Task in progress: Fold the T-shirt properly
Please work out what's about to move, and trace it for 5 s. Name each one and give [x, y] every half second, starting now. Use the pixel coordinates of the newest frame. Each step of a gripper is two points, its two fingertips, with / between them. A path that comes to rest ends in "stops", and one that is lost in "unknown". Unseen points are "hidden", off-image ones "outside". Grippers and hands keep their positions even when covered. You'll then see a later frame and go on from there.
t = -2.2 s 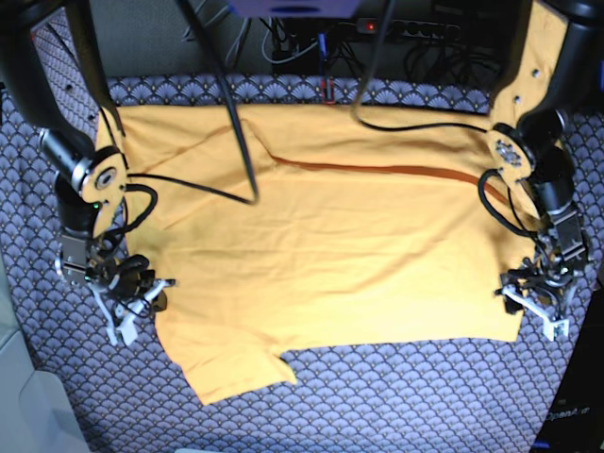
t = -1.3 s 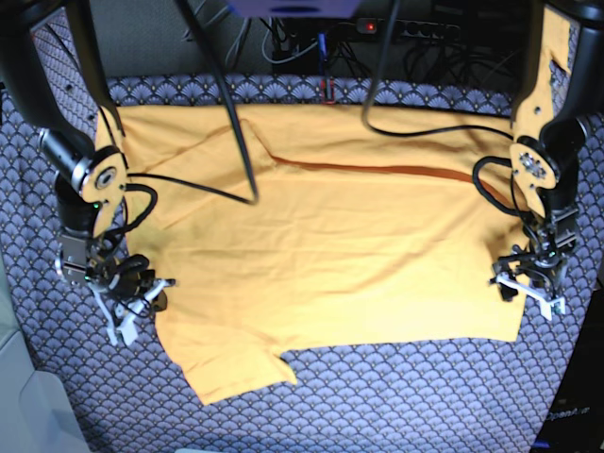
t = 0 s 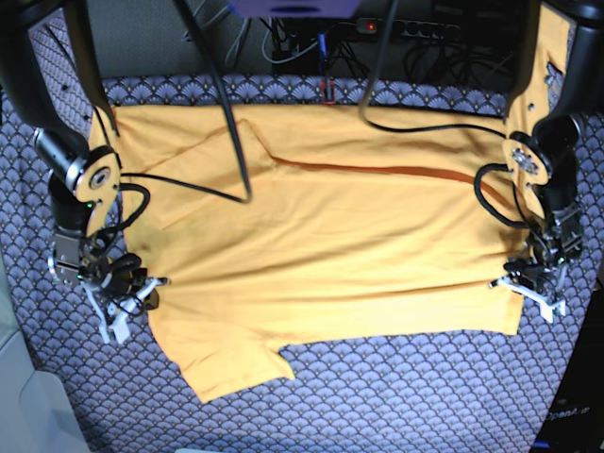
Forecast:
yellow T-shirt: [317, 231] [314, 222] [314, 205] [316, 191] [319, 181] [316, 168] [315, 166] [314, 165] [313, 162] stops
robot's left gripper: [514, 287]/[513, 287] [512, 287]/[511, 287] [524, 267]/[523, 267] [543, 238]/[542, 238] [555, 217]/[555, 217] [560, 187]/[560, 187] [553, 181]/[553, 181] [543, 217]/[542, 217] [543, 181]/[542, 181] [533, 176]/[532, 176] [533, 176]/[532, 176]
robot's right gripper: [157, 304]/[156, 304] [133, 290]/[131, 290] [114, 276]/[112, 277] [138, 223]/[136, 224] [149, 187]/[147, 188] [156, 151]/[154, 151] [157, 142]/[155, 143] [155, 131]/[153, 132] [151, 123]/[149, 124] [150, 118]/[148, 119] [149, 115]/[147, 116]

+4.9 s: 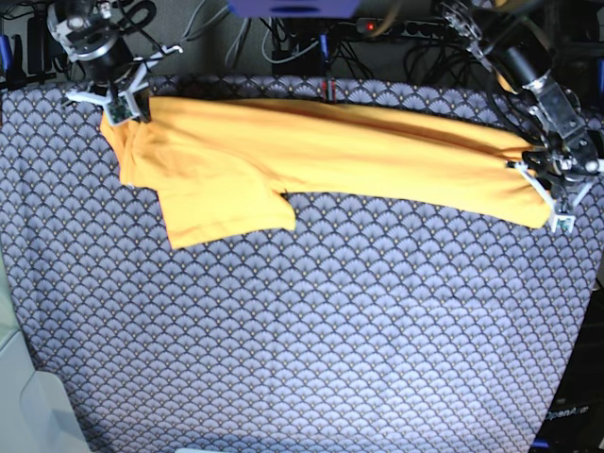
yellow T-shirt: [311, 160] [311, 160] [311, 159] [311, 159] [311, 159] [311, 159] [311, 159] [311, 159] [311, 159] [319, 154] [323, 153]
robot's left gripper: [533, 177]/[532, 177] [541, 176]/[529, 175] [551, 174]/[527, 171] [557, 168]/[523, 164] stops
robot's right gripper: [148, 118]/[146, 119] [149, 112]/[146, 113] [146, 108]/[124, 119] [89, 142]/[65, 149] [117, 228]/[93, 239] [180, 228]/[158, 239] [182, 232]/[162, 241] [178, 235]/[174, 236] [169, 240]/[167, 241] [172, 179]/[170, 180] [152, 145]/[150, 146]

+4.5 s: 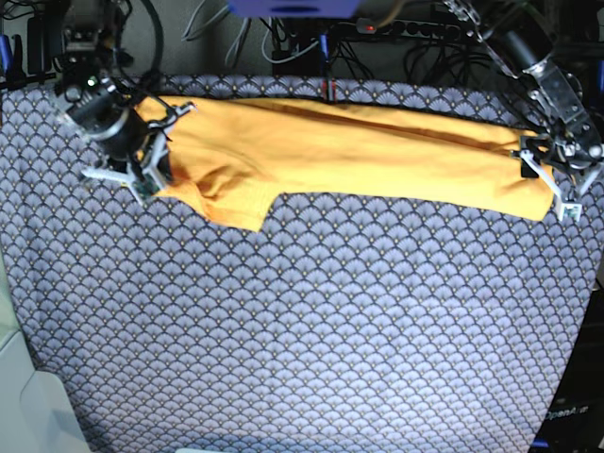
robot's left gripper: [554, 166]/[520, 162] [554, 165]/[520, 162] [554, 165]/[520, 162] [558, 166]/[524, 162] [558, 167]/[524, 163] [555, 167]/[520, 163] [536, 170]/[511, 169] [513, 172]/[510, 172] [515, 172]/[512, 172] [517, 162]/[515, 162] [552, 151]/[512, 153]
robot's right gripper: [172, 179]/[170, 180] [152, 145]/[150, 146] [147, 131]/[145, 132] [140, 133]/[138, 134] stops

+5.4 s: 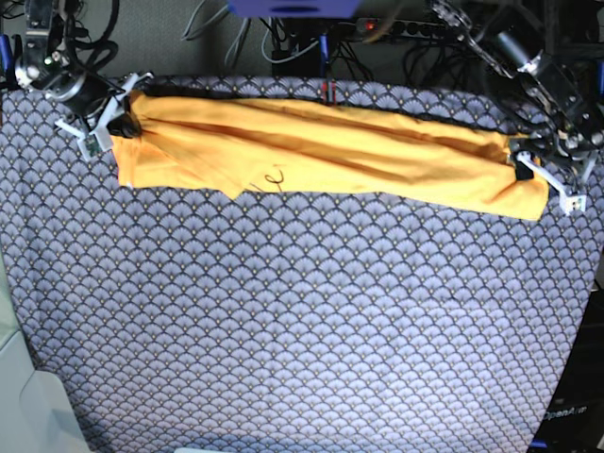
yellow T-shirt: [325, 153] [325, 155] [324, 155] [316, 149] [303, 152] [296, 155] [288, 158] [276, 153] [272, 150] stops
robot's left gripper: [544, 160]/[505, 163] [520, 173]/[504, 176] [515, 175]/[512, 176] [513, 170]/[509, 170] [448, 199]/[445, 198] [380, 181]/[378, 177] [326, 174]/[324, 170] [295, 162]/[294, 158] [281, 149]/[280, 145] [289, 154]/[283, 115] [327, 184]/[309, 139]

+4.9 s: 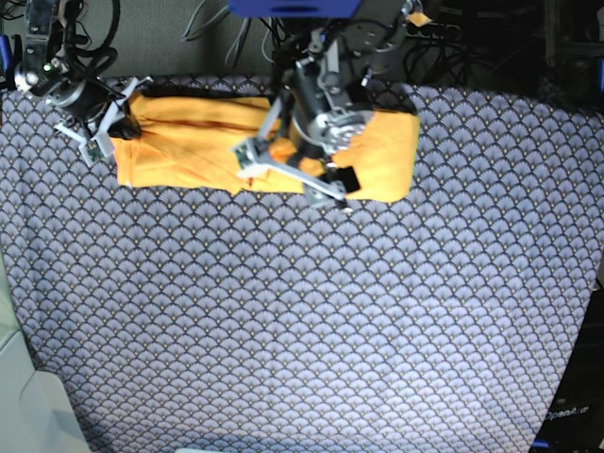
robot's left gripper: [306, 177]/[292, 131] [312, 157]/[293, 112] [291, 160]/[275, 124] [338, 163]/[335, 158] [413, 140]/[410, 137] [412, 144]/[409, 141] stops
robot's right gripper: [138, 133]/[136, 133] [138, 133]/[136, 133] [138, 133]/[136, 133] [138, 132]/[136, 133] [132, 138]/[130, 139] [109, 154]/[108, 155] [114, 147]/[109, 150] [125, 135]/[90, 155] [133, 148]/[98, 166] [121, 142]/[87, 151] [131, 141]/[99, 147]

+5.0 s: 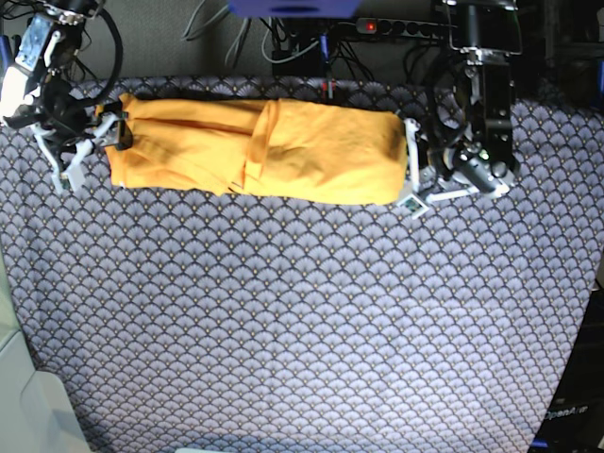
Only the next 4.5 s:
yellow T-shirt: [261, 149] [261, 149] [263, 149] [261, 148] [270, 151] [293, 152] [315, 153] [320, 152] [328, 150] [331, 150]
robot's left gripper: [412, 145]/[409, 142] [412, 145]/[409, 142] [412, 145]/[409, 142] [413, 145]/[411, 143] [419, 154]/[417, 152] [420, 154]/[417, 152] [428, 156]/[425, 154] stops
robot's right gripper: [131, 141]/[99, 147] [148, 144]/[116, 148] [141, 143]/[131, 145] [135, 142]/[131, 143] [148, 160]/[143, 162] [206, 156]/[201, 159] [296, 153]/[291, 157] [292, 144]/[288, 148] [312, 157]/[309, 163] [351, 141]/[348, 147]

